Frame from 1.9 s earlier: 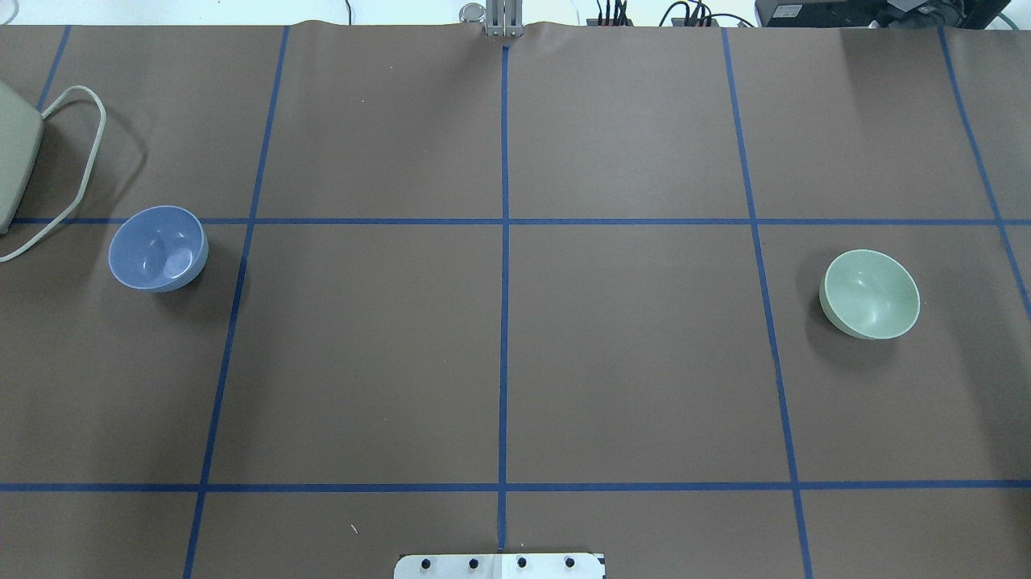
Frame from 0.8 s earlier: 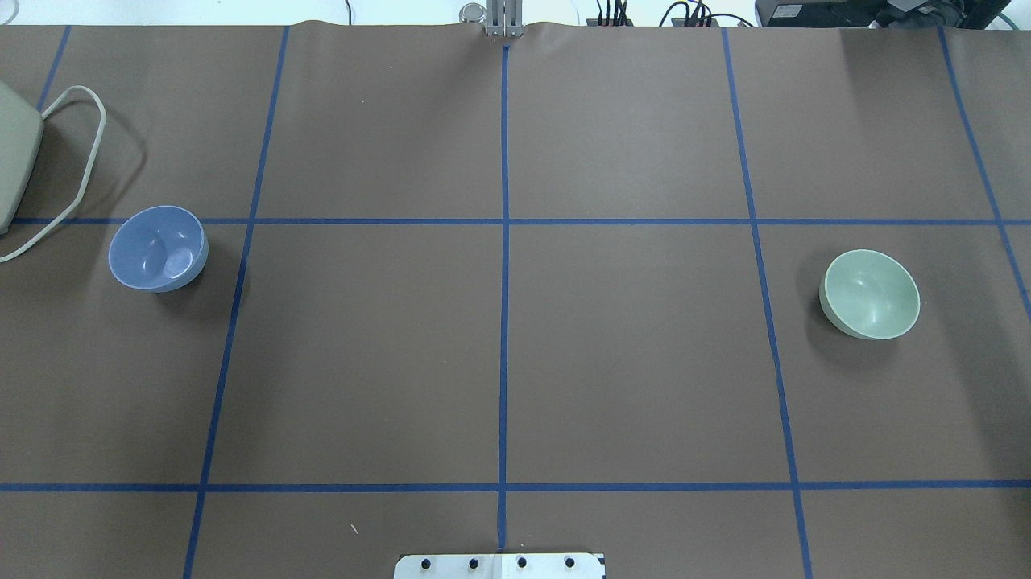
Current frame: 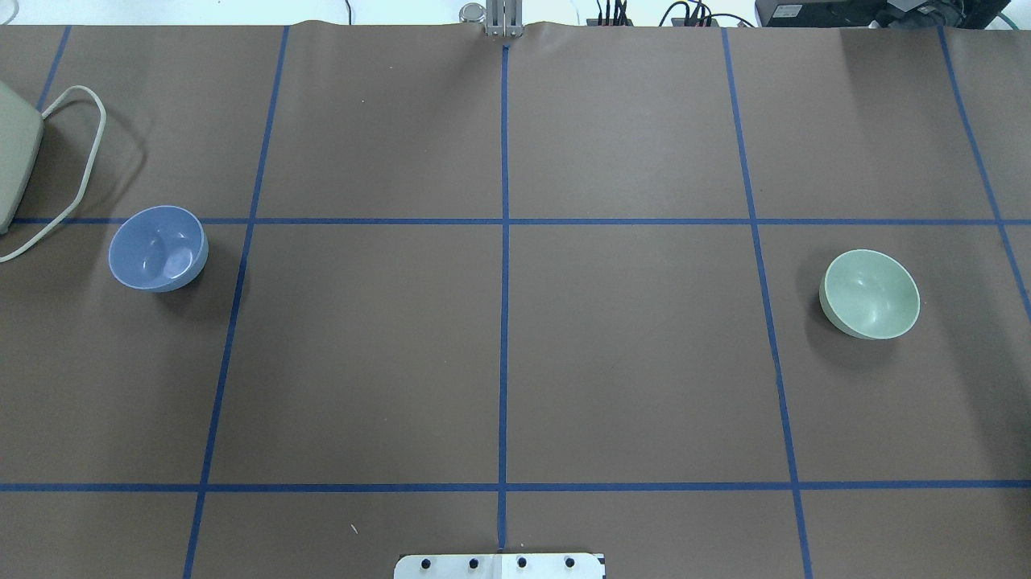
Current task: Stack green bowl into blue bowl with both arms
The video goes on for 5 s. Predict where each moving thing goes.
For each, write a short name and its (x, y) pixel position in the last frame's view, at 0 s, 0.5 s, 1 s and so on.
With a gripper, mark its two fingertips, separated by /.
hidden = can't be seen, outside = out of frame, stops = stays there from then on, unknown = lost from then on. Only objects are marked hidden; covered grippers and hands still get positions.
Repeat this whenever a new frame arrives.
blue bowl: (158, 249) (158, 249) (158, 249) (162, 247) (170, 243) (263, 217) (415, 252) (515, 303) (515, 307) stops
robot's left gripper: outside outside (41, 177)/(100, 197) (101, 215)/(144, 232) (134, 226)/(138, 228) (204, 202)/(206, 203) (385, 245)/(388, 245) (472, 296)/(475, 297) (474, 301)/(477, 301) (464, 299)/(474, 301) (406, 257)/(465, 269)
robot's right gripper: outside outside outside (1019, 220)/outside stops

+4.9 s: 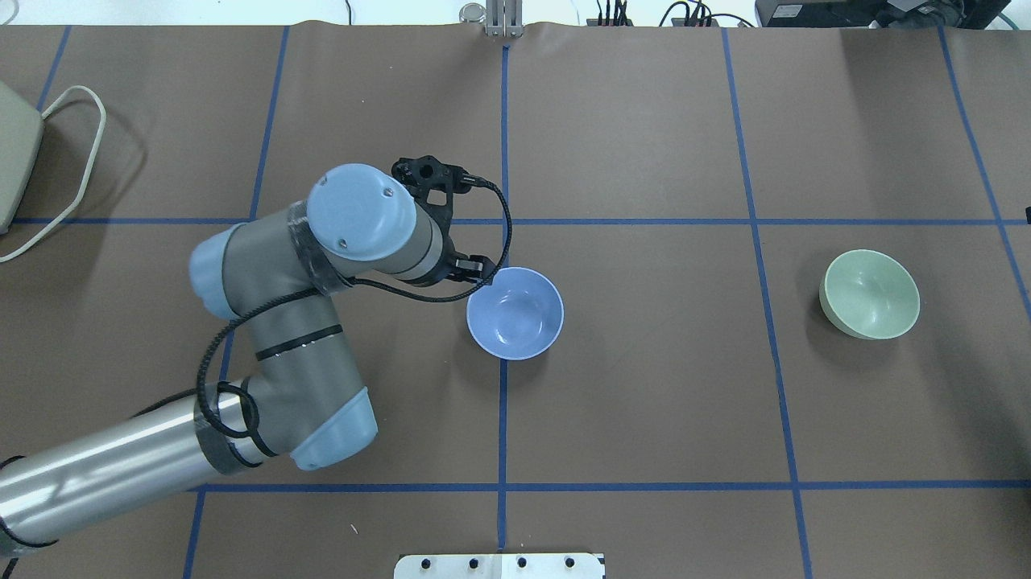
green bowl: (870, 294) (870, 294) (870, 294) (870, 294) (870, 294) (872, 294) (873, 294) (873, 295) (872, 295) (871, 296) (841, 274)
robot's left gripper: (426, 268)/(474, 277) (272, 186)/(333, 208) (1, 119)/(61, 149) outside outside outside outside outside stops
robot's right gripper: (1017, 221)/outside (991, 235)/outside (933, 258)/(992, 255) (913, 270)/(972, 265) (889, 285)/(940, 277) (890, 297)/(913, 294) (892, 301)/(906, 298) (882, 298)/(907, 294) (883, 298)/(907, 294) (888, 299)/(906, 296) (891, 294)/(896, 294)

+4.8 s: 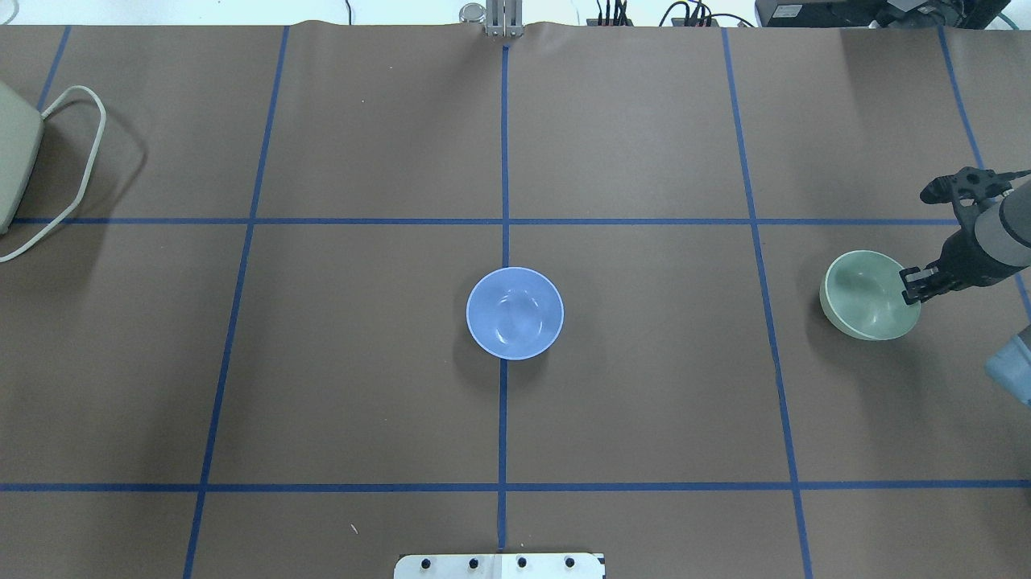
green bowl: (870, 296) (806, 248) (729, 205) (567, 231) (512, 287) (511, 310) stops
robot's right gripper: (891, 300)/(904, 298) (871, 270)/(874, 269) (767, 215)/(770, 216) (598, 250)/(601, 251) (555, 305)/(558, 306) (553, 325)/(556, 326) (547, 331)/(560, 335) (556, 274)/(608, 297) (706, 176)/(771, 191) (916, 134)/(984, 130) outside

